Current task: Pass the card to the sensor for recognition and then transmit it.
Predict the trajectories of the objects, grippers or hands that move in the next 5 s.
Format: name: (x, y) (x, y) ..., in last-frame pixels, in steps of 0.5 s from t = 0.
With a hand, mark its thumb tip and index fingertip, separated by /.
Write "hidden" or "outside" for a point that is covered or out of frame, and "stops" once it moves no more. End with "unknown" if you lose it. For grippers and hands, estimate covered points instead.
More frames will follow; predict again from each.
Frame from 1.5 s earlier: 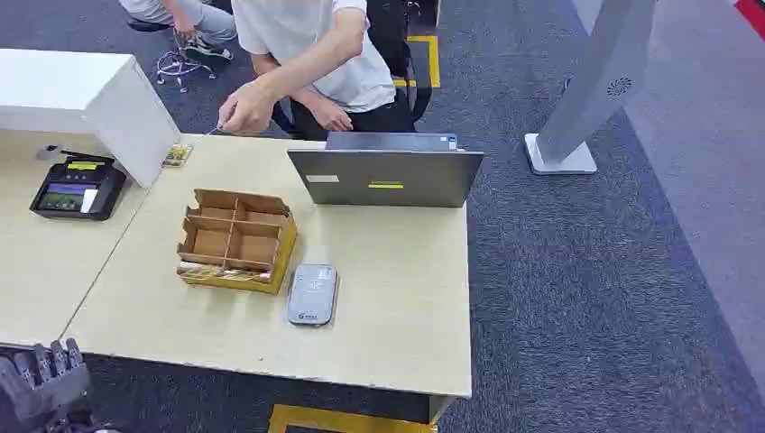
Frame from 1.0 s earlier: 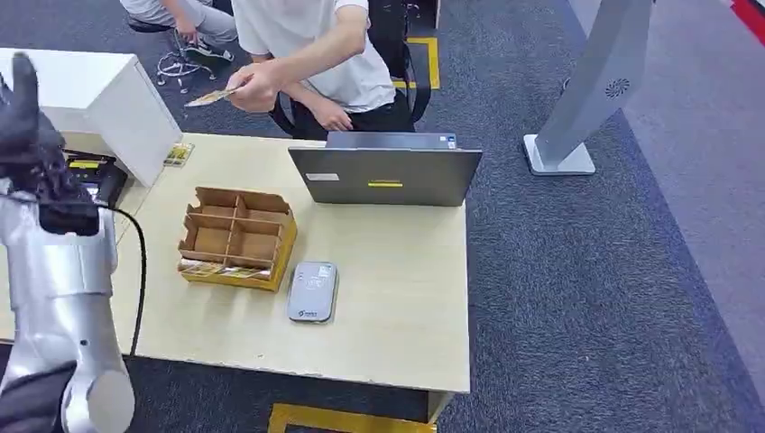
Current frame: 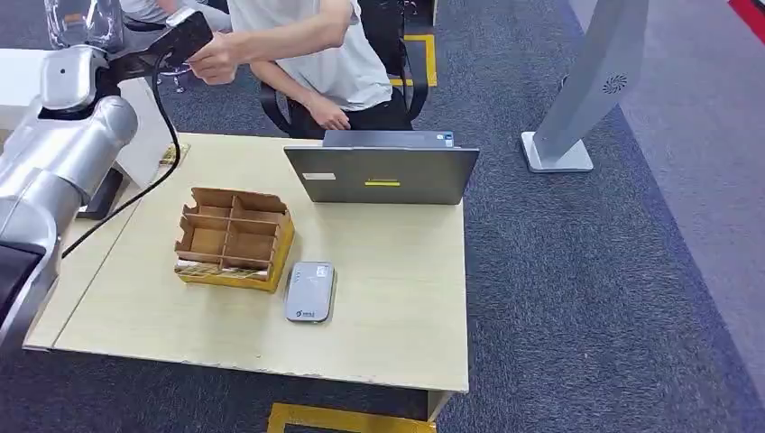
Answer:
yellow printed card: hidden hidden hidden (224, 70) (263, 185) (291, 263) (301, 285) (302, 284) (290, 250) (223, 141) (208, 97)
robot hand: outside outside outside (219, 72)/(212, 52) (273, 183)/(272, 166) (304, 261)/(308, 246) (300, 289)/(307, 274) (297, 289)/(301, 275) (284, 255)/(285, 241) (219, 147)/(220, 132) (171, 71)/(161, 28)
human hand on the right: (189, 57)/(188, 65) outside outside outside outside outside (269, 85)/(275, 87) (273, 116)/(279, 120) (257, 130)/(261, 136) (222, 100)/(218, 122) (215, 90)/(216, 98)

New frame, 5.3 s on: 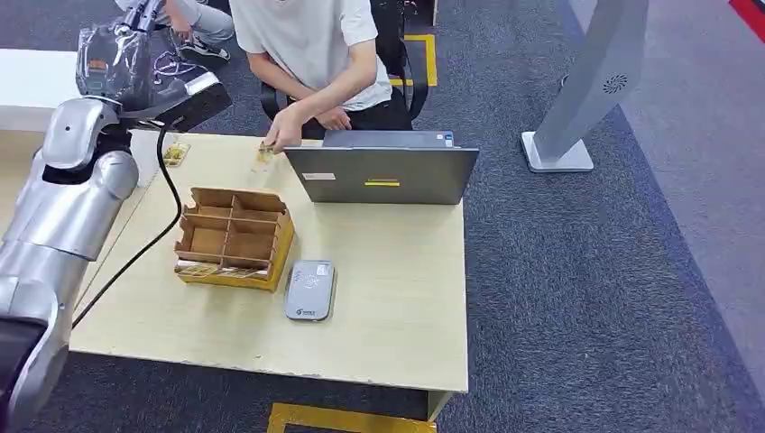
yellow printed card: (263, 157) (286, 171) stops
robot hand: (179, 81)/(158, 2) (191, 87)/(164, 11) (216, 237)/(249, 175) (219, 253)/(249, 191) (222, 269)/(249, 207) (258, 323)/(268, 257) (260, 336)/(263, 268) (254, 318)/(256, 251) (246, 313)/(249, 248) (229, 313)/(238, 249) (218, 315)/(232, 251)
human hand on the right: (264, 144)/(274, 152) (277, 132)/(282, 136) (275, 165)/(282, 173) stops

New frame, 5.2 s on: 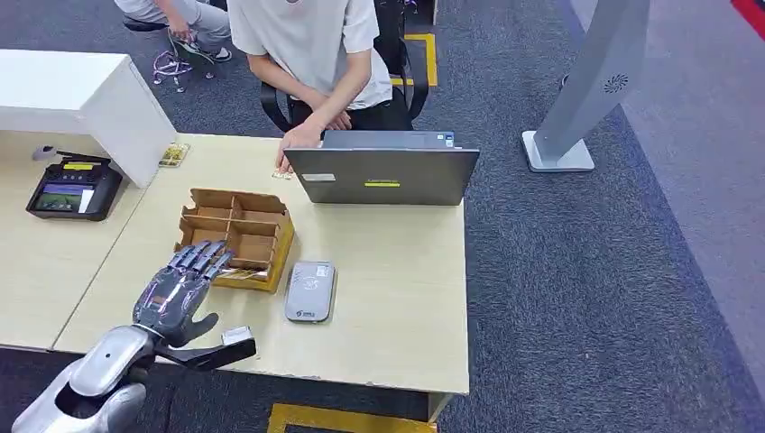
yellow printed card: (283, 170) (283, 170) (283, 170) (283, 170) (283, 170) (283, 170) (283, 170) (283, 170) (283, 170) (281, 158) (280, 146)
yellow printed card: (243, 273) (243, 273) (243, 273) (243, 273) (243, 273) (243, 273) (243, 273) (232, 294) (231, 316) stops
orange-yellow printed card: hidden hidden hidden hidden hidden hidden hidden (206, 306) (199, 322) stops
robot hand: (216, 316)/(232, 252) (218, 319)/(234, 258) (218, 316)/(234, 255) (219, 311)/(233, 250) (221, 307)/(235, 247) (225, 311)/(242, 252) (228, 317)/(246, 258) (218, 310)/(231, 286) (212, 306)/(220, 297) (216, 319)/(230, 283) (218, 327)/(235, 263)

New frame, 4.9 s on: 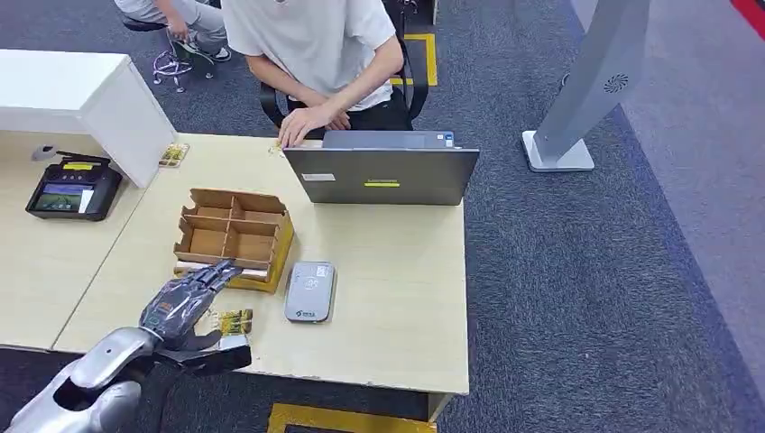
yellow printed card: (280, 146) hidden (206, 266) (202, 266) (201, 266) (201, 266) (201, 266) (201, 266) (201, 266) (201, 266) hidden
yellow printed card: (173, 154) (173, 154) (173, 154) (173, 154) (172, 169) (177, 179) (210, 160) (240, 147) (255, 160) stops
robot hand: (221, 333)/(241, 269) (207, 307)/(212, 240) (188, 299)/(182, 230) (187, 302)/(179, 232) (195, 300)/(193, 233) (202, 298)/(208, 234) (202, 301)/(213, 238) (203, 302)/(219, 240) (206, 298)/(226, 236) (213, 294)/(233, 233) (228, 292)/(251, 233)
human hand on the right: (279, 142)/(285, 147) (233, 213)/(231, 220) (202, 246)/(201, 260) (177, 167)/(175, 182) (169, 154)/(167, 167) (172, 159)/(172, 171) (204, 146)/(206, 156) (233, 138)/(234, 148) (246, 152)/(240, 166) (249, 144)/(251, 166) (249, 148)/(251, 167)

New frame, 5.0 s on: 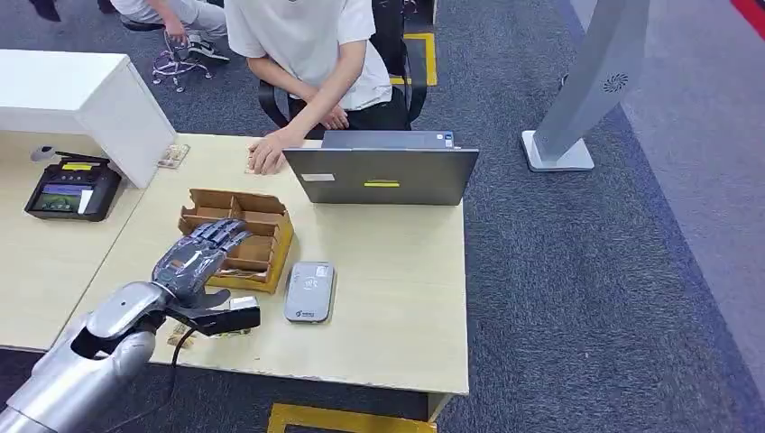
yellow printed card: hidden hidden hidden hidden hidden hidden (234, 248) (208, 178) (174, 91) (178, 96) (180, 99)
robot hand: (228, 292)/(251, 233) (232, 293)/(253, 235) (236, 295)/(255, 237) (239, 293)/(255, 244) (241, 287)/(252, 260) (241, 277)/(249, 267) (236, 251)/(243, 241) (204, 178)/(212, 167) (166, 93)/(174, 81) (142, 105)/(141, 74) (128, 119)/(117, 66)
human hand on the right: (249, 148)/(251, 167) (249, 148)/(251, 167) (249, 148)/(252, 167) (248, 148)/(252, 167) (248, 147)/(251, 167) (247, 145)/(251, 167) (247, 143)/(251, 165) (222, 122)/(230, 149) (191, 97)/(203, 129) (184, 96)/(192, 114) (179, 96)/(185, 105)

